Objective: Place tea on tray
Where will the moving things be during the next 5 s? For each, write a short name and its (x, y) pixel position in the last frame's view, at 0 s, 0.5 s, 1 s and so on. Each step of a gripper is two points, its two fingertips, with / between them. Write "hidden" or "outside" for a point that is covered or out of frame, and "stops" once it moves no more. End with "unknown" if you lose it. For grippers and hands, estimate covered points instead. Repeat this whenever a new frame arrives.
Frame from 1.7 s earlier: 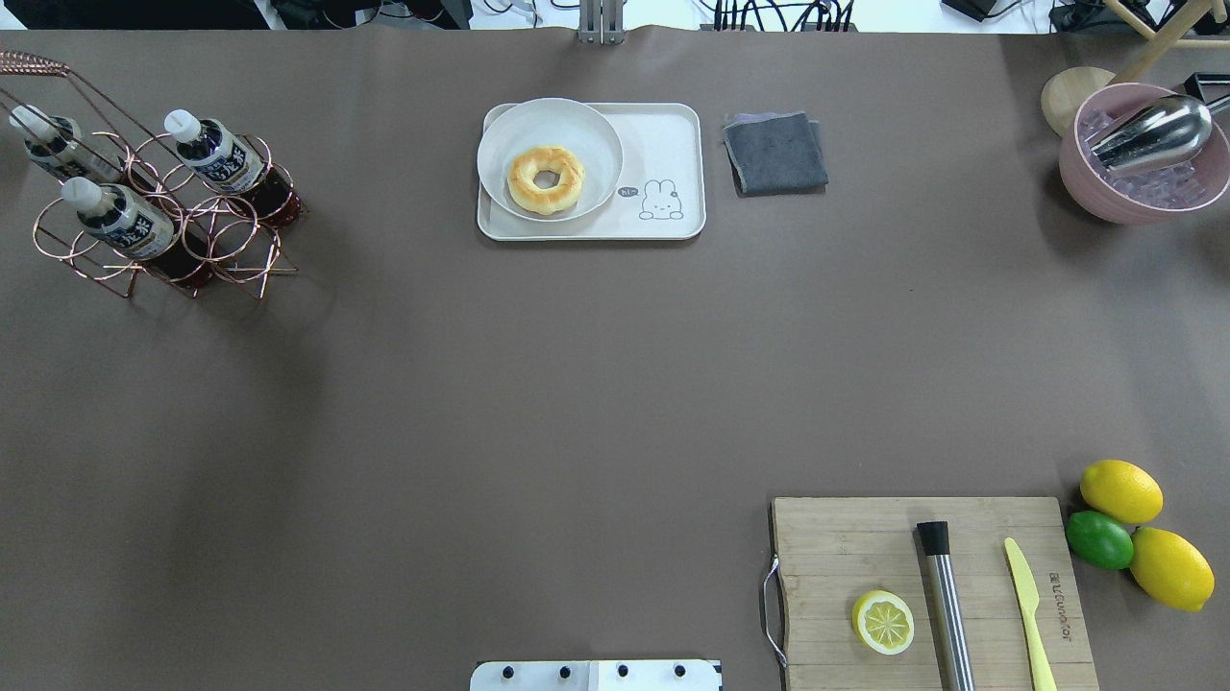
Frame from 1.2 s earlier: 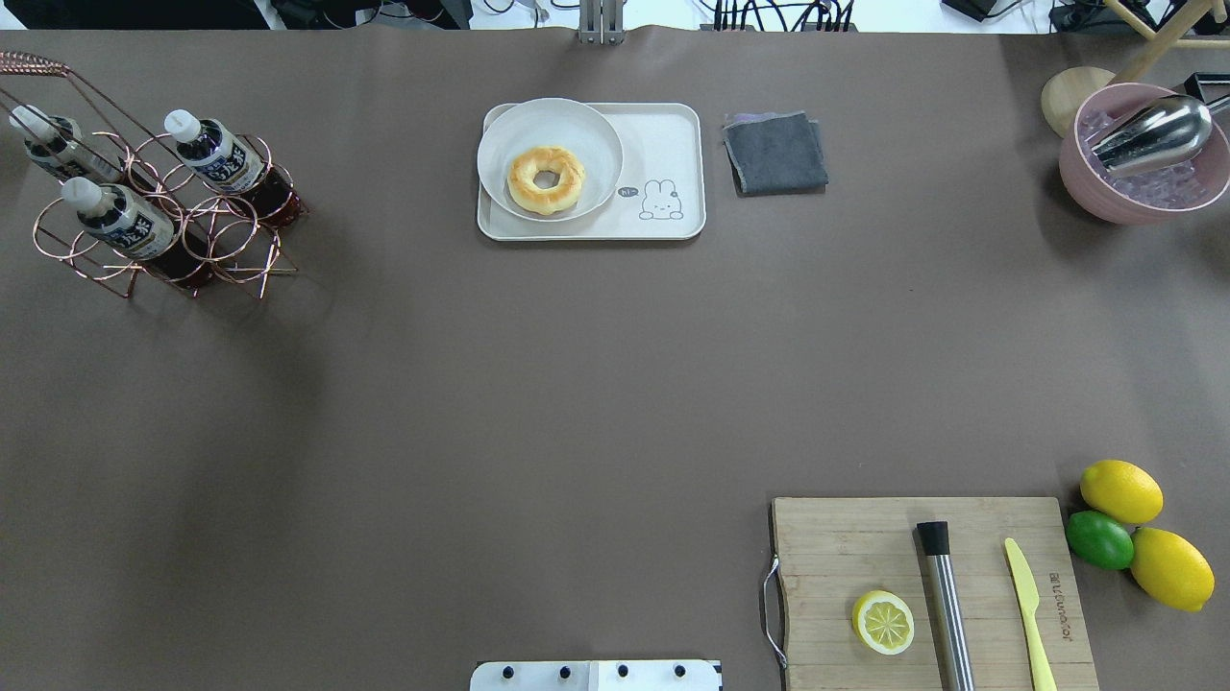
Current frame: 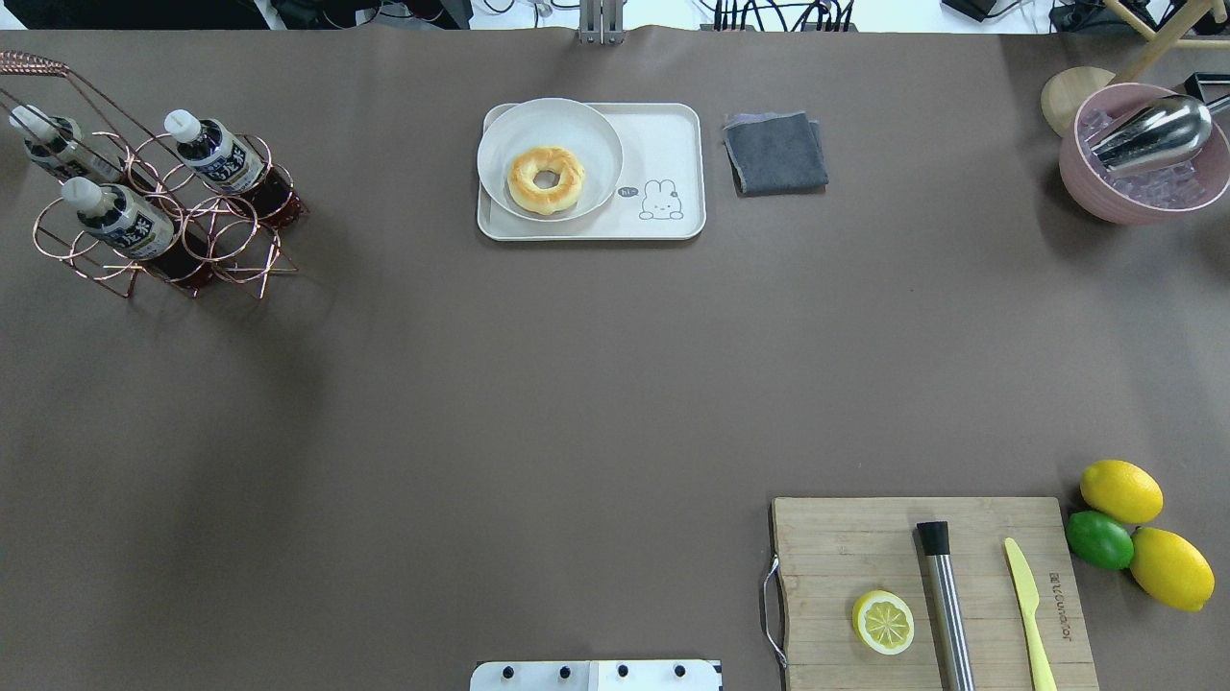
robot's left gripper: outside outside outside outside outside outside outside outside outside outside outside/(39, 246)

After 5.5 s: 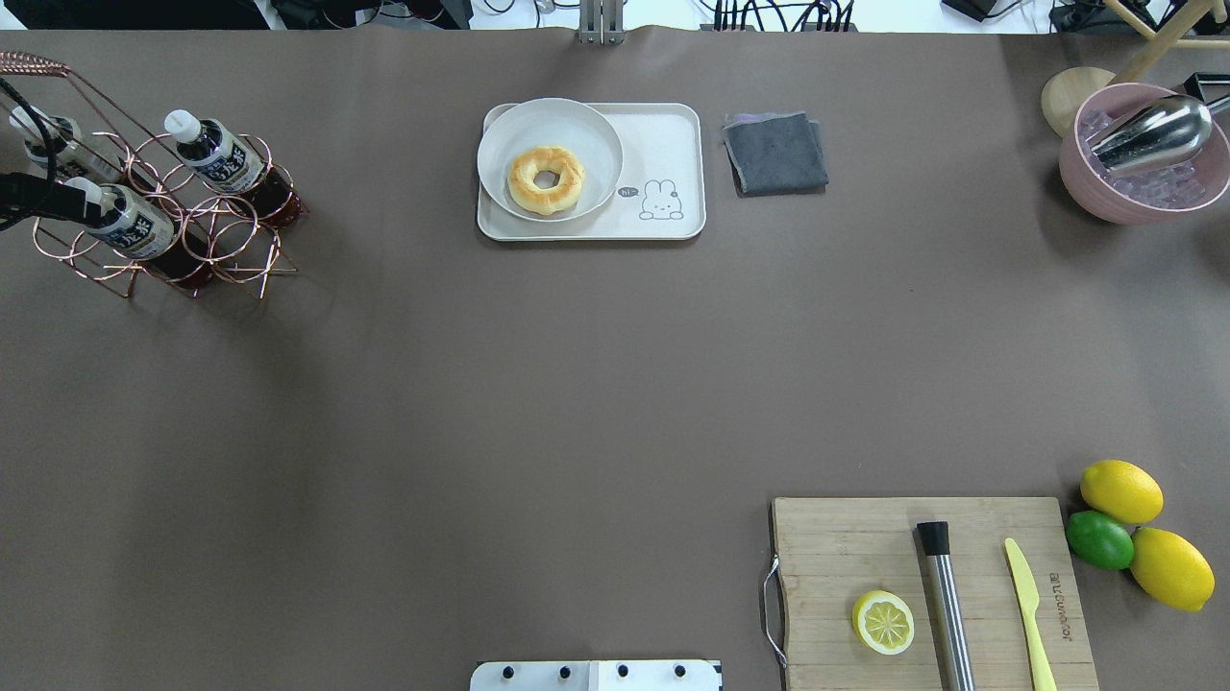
tea bottle with white cap: (140, 232) (140, 232) (140, 232) (140, 232) (138, 230) (125, 222) (92, 220) (59, 218) (115, 237) (259, 278) (412, 319)
robot's left gripper: outside/(72, 219) outside/(83, 195) (18, 191)/(102, 203) (30, 195)/(102, 206) (52, 200)/(81, 205) (28, 177)/(57, 182) outside outside outside (156, 253)/(191, 256) (391, 293)/(428, 294)

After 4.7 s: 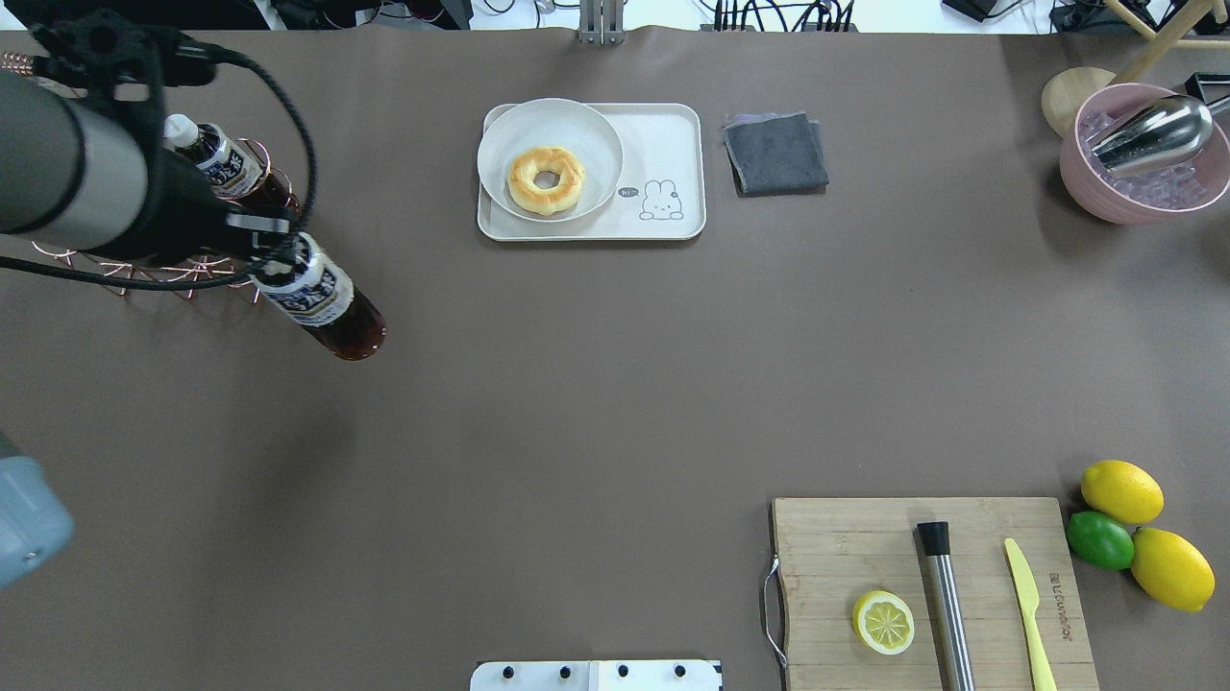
tea bottle with white cap: (313, 294) (470, 334) (573, 363) (592, 375) (599, 380) (593, 380) stops
robot's left gripper: (237, 260)/(274, 263) (468, 309)/(503, 311) (540, 345)/(574, 347) (565, 358)/(598, 360) (563, 360)/(594, 362) (559, 361)/(591, 363) (553, 360)/(588, 362) (531, 357)/(623, 365) (479, 315)/(575, 327) (387, 297)/(472, 321) (292, 276)/(372, 298)

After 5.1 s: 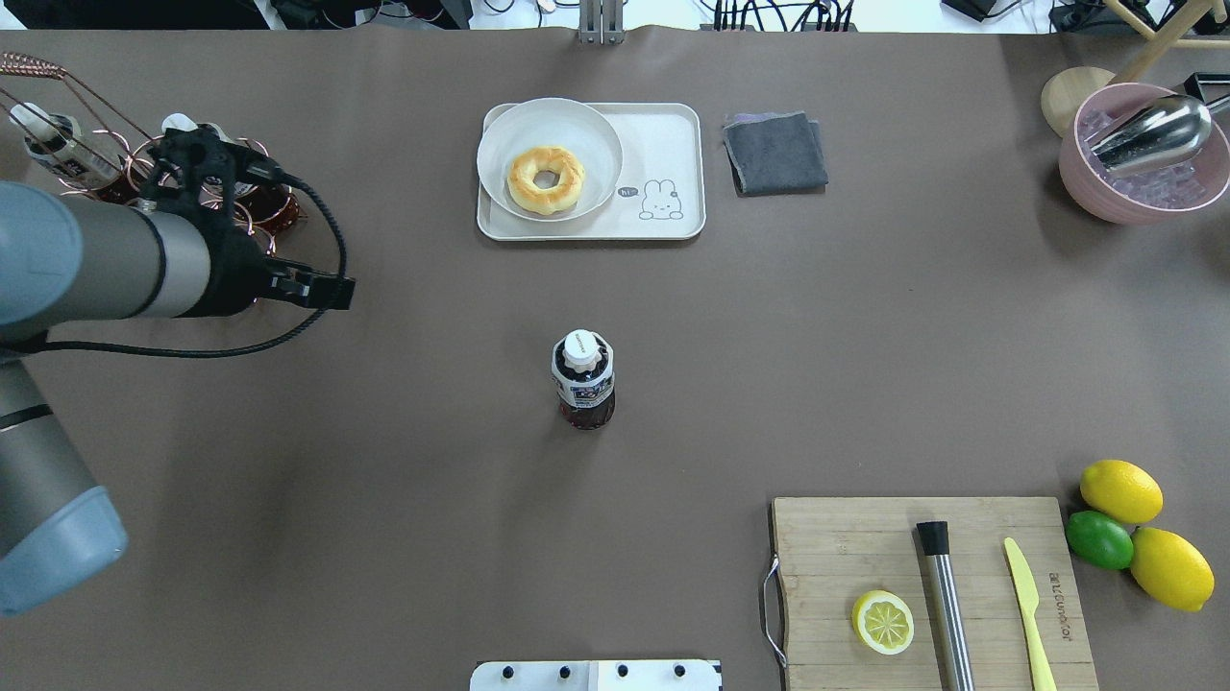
robot's left gripper: (265, 274)/(344, 298) (2, 252)/(79, 296) outside outside outside outside outside outside stops
robot's right gripper: outside outside outside (1224, 187)/outside (1004, 187)/(1079, 177) (782, 224)/(866, 222) (635, 283)/(725, 285) (569, 324)/(662, 323) (545, 339)/(636, 336) (535, 336)/(620, 333) (543, 336)/(599, 334)

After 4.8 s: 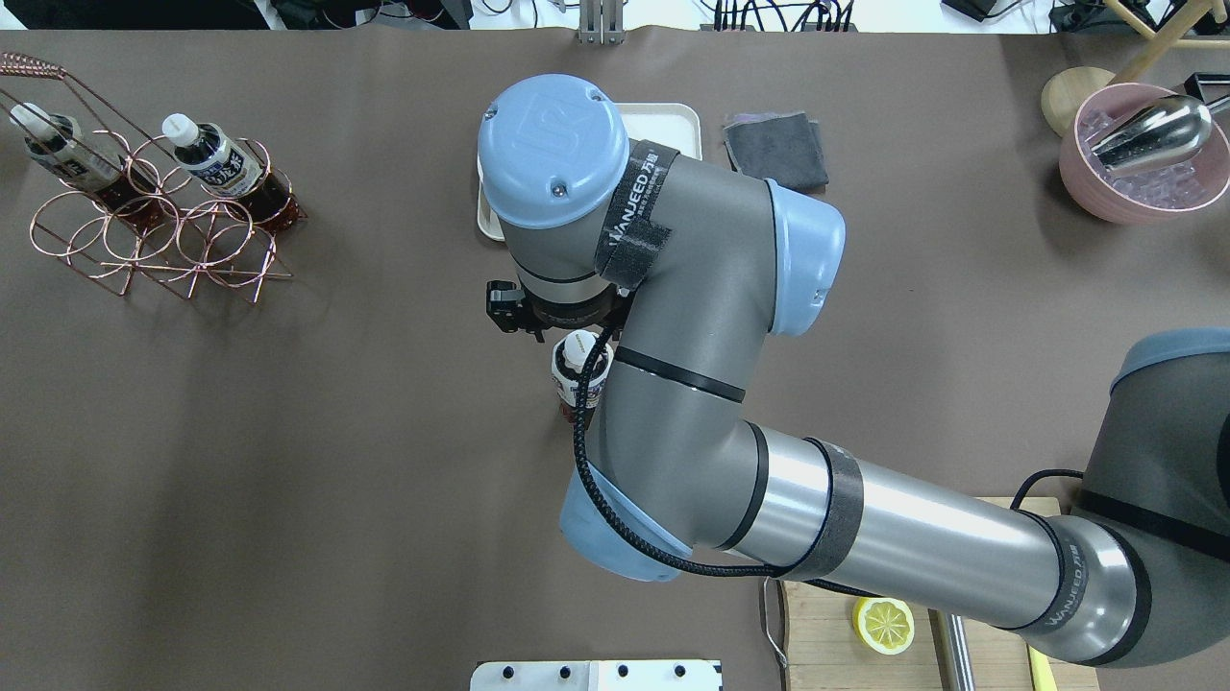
tea bottle with white cap: (584, 380) (584, 380) (584, 380) (584, 380) (584, 380) (586, 380) (597, 352) (621, 276) (668, 187) (704, 116) (691, 111)
robot's right gripper: (542, 336)/(605, 334) (551, 338)/(594, 336) (548, 336)/(602, 335) (550, 339)/(606, 338) (553, 344)/(610, 344) (556, 345)/(607, 345) (567, 338)/(599, 339) (591, 251)/(625, 254) (667, 127)/(700, 130) (696, 46)/(726, 50) (686, 43)/(714, 46)

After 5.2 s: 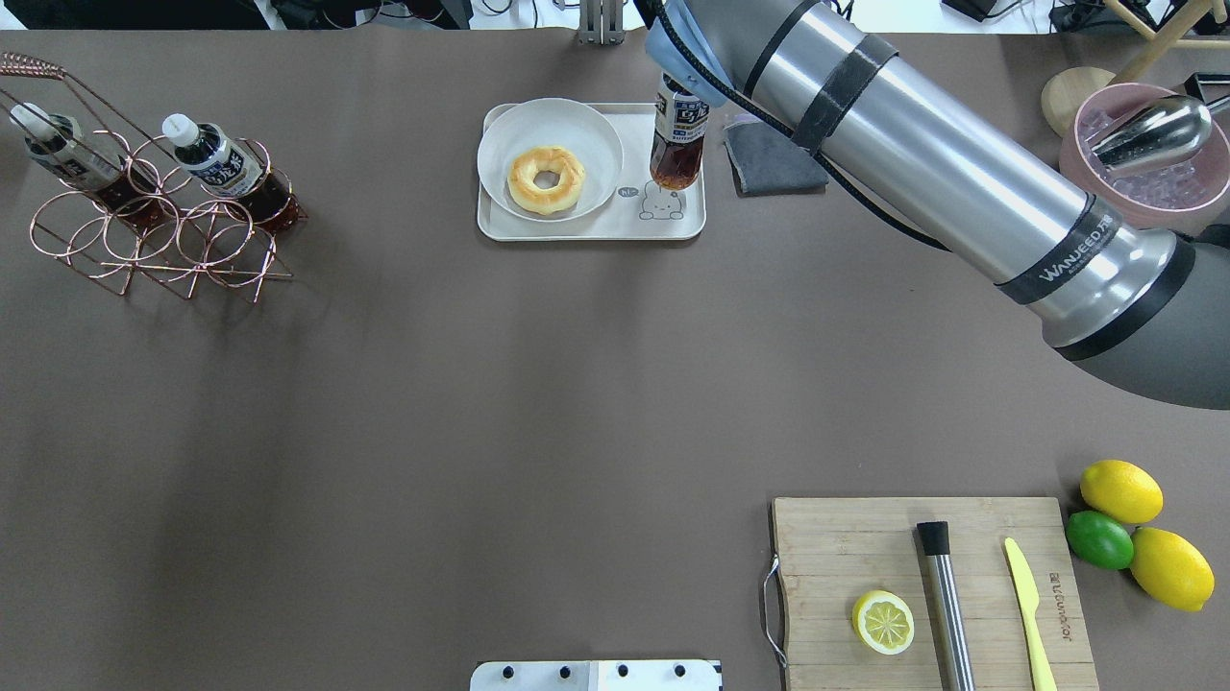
robot's right gripper: (670, 59)/(698, 62) (656, 74)/(684, 76) (655, 74)/(682, 75) (652, 75)/(681, 75) (621, 63)/(690, 65) (630, 72)/(722, 75) (840, 194)/(934, 181) (1081, 222)/(1171, 187) outside outside outside

